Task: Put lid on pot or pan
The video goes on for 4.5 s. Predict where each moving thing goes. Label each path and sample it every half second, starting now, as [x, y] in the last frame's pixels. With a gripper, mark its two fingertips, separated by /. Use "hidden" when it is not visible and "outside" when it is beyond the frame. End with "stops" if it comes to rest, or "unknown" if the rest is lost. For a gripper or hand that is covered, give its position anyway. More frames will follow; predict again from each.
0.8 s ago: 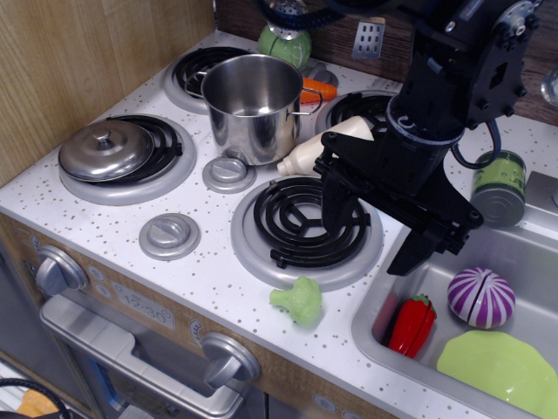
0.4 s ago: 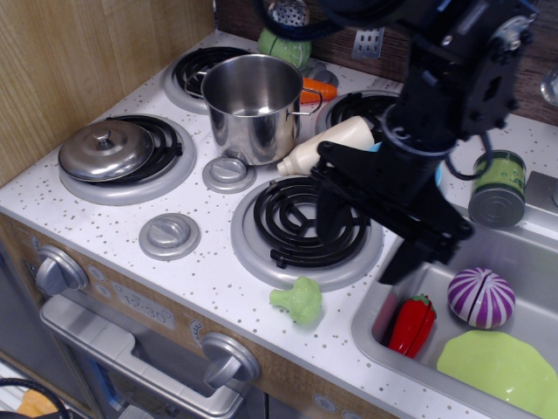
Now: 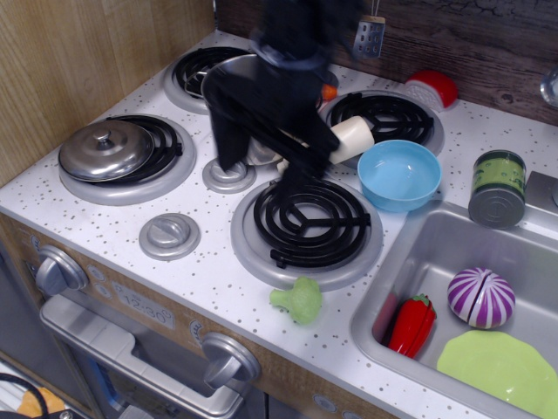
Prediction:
steel pot lid: [106, 151] [106, 151] [106, 151] [106, 151] [106, 151] [107, 152] [107, 156] [133, 129] [178, 67] [213, 55]
black robot gripper: [226, 169]/[284, 201] [160, 145]/[205, 175] [94, 120]/[126, 149] [82, 120]/[112, 149] [78, 127]/[106, 155] [86, 134]/[109, 158] [100, 148]/[112, 161] [129, 122]/[140, 135] [174, 58]/[186, 72] [209, 48]/[221, 61]

